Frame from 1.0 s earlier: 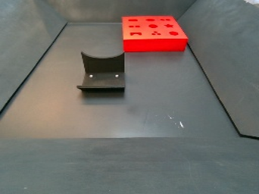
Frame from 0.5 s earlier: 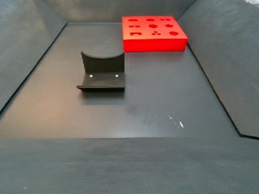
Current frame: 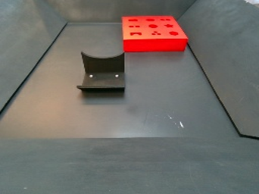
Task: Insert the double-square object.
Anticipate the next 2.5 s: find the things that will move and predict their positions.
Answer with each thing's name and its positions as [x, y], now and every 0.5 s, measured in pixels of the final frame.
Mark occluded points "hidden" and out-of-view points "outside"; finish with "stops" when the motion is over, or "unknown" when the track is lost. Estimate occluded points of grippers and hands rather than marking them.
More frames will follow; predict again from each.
blue-grey double-square peg: hidden [131, 4] [132, 8] [133, 10] [135, 12] [134, 13]

